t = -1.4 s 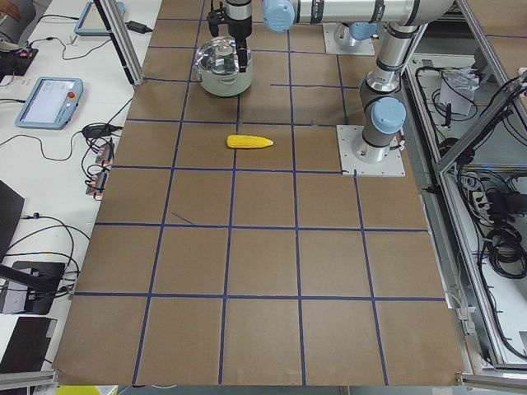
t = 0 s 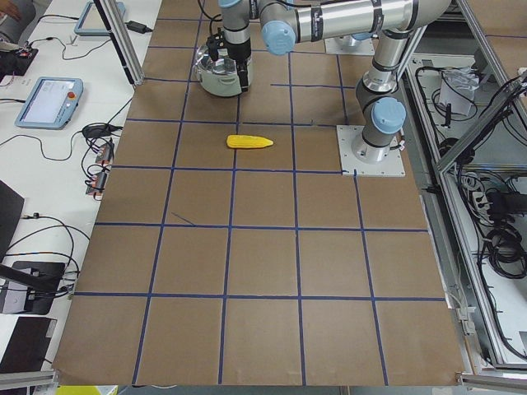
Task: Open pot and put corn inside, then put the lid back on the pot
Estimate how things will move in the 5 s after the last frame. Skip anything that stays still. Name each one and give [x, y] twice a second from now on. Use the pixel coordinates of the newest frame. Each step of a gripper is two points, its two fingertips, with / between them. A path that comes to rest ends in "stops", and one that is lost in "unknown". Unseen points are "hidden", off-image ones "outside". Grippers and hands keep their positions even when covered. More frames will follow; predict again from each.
yellow corn cob: [249, 142] [249, 142] [249, 142] [249, 142] [249, 142] [249, 142] [248, 143] [247, 143] [244, 129] [241, 105] [238, 81]
glass pot lid: [223, 56] [223, 56] [223, 56] [223, 56] [223, 56] [223, 56] [223, 55] [223, 53] [222, 44] [221, 29] [221, 14]
robot's left gripper: [245, 90]/[242, 73] [240, 118]/[238, 100] [242, 134]/[241, 117] [243, 142]/[246, 126] [244, 149]/[246, 132] [245, 150]/[246, 133] [246, 150]/[247, 134] [243, 149]/[244, 140] [241, 143]/[241, 138] [238, 117]/[238, 113] [233, 86]/[233, 82]
robot's right gripper: outside outside [232, 13]/[231, 1] [224, 38]/[225, 26] [226, 54]/[227, 41] [222, 56]/[223, 45] [224, 57]/[225, 48] [223, 55]/[224, 48] [221, 44]/[221, 37] [216, 18]/[217, 11] [218, 6]/[218, 0]

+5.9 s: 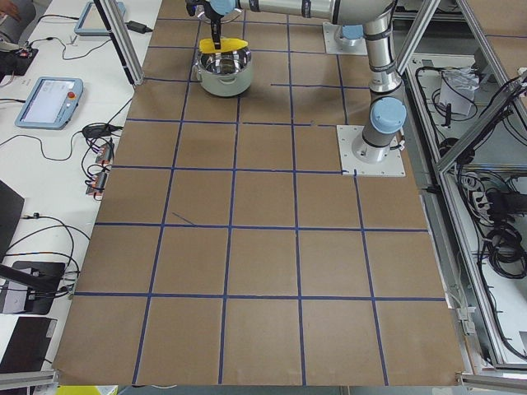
yellow corn cob: [222, 45] [219, 43] [220, 46] [221, 53] [224, 62] [226, 68] stops
glass pot lid: [220, 8] [220, 8] [220, 8] [220, 8] [220, 8] [220, 9] [220, 11] [221, 26] [222, 42] [223, 51] [223, 54]
robot's left gripper: [218, 50]/[218, 47] [214, 48]/[214, 45] [216, 52]/[216, 49] [215, 56]/[215, 49] [214, 57]/[215, 45] [212, 63]/[215, 50] [229, 76]/[230, 59] [240, 84]/[240, 67] [242, 84]/[242, 67] [242, 83]/[241, 66] [246, 78]/[245, 62]
robot's right gripper: [218, 9]/[218, 3] [218, 10]/[218, 4] [218, 9]/[218, 4] [218, 9]/[218, 4] [217, 7]/[217, 1] outside [222, 13]/[222, 6] [221, 30]/[222, 23] [223, 46]/[223, 39] [224, 50]/[225, 43] [225, 52]/[225, 45]

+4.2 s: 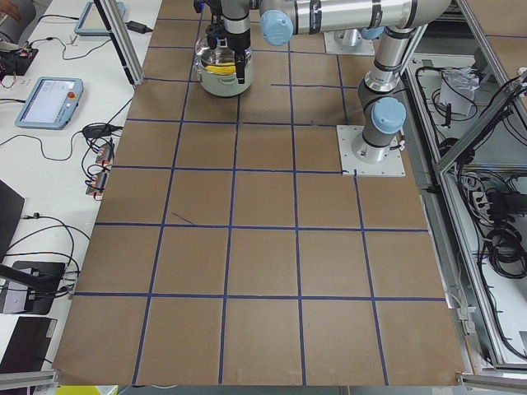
robot's left gripper: [242, 83]/[241, 67] [243, 81]/[242, 65] [247, 76]/[247, 60] [248, 73]/[248, 57] [248, 75]/[247, 59] [247, 76]/[246, 60] [245, 78]/[243, 62] stops
robot's right gripper: [224, 48]/[224, 41] [224, 51]/[225, 44] [225, 53]/[225, 46] [225, 53]/[225, 46] [224, 53]/[225, 47] [224, 53]/[225, 47] [224, 54]/[224, 47] [222, 54]/[223, 47] [219, 50]/[221, 38] [227, 17]/[226, 6] outside

